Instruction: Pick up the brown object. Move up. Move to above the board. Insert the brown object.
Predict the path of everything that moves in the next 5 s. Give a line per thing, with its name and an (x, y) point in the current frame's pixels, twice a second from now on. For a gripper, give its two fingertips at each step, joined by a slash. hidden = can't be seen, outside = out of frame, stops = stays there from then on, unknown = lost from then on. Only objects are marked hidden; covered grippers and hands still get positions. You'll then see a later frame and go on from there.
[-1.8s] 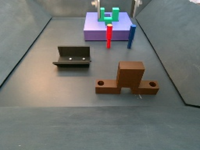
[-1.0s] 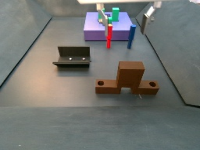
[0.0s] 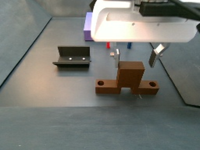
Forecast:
brown T-shaped block with two holes: (128, 79) (128, 79) (128, 79) (127, 79) (126, 78) (127, 78) (127, 76) (128, 61) (133, 43) hidden hidden
gripper: (116, 64)/(149, 65) (112, 71)/(144, 71) (112, 71)/(143, 71) (112, 72)/(142, 72) (119, 71)/(133, 70) (119, 70)/(133, 70) (120, 69)/(133, 69) (121, 56)/(135, 56) (129, 9)/(149, 9) outside outside

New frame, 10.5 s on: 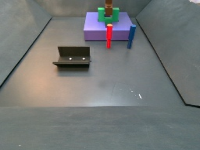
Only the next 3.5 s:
brown T-shaped block with two holes: (108, 5) (109, 8) (109, 11) (109, 13) stops
gripper: outside outside outside/(108, 2) (108, 3)/(109, 5) (105, 3)/(106, 6) (106, 3)/(106, 6) (109, 2)/(109, 4) (107, 3)/(107, 6)

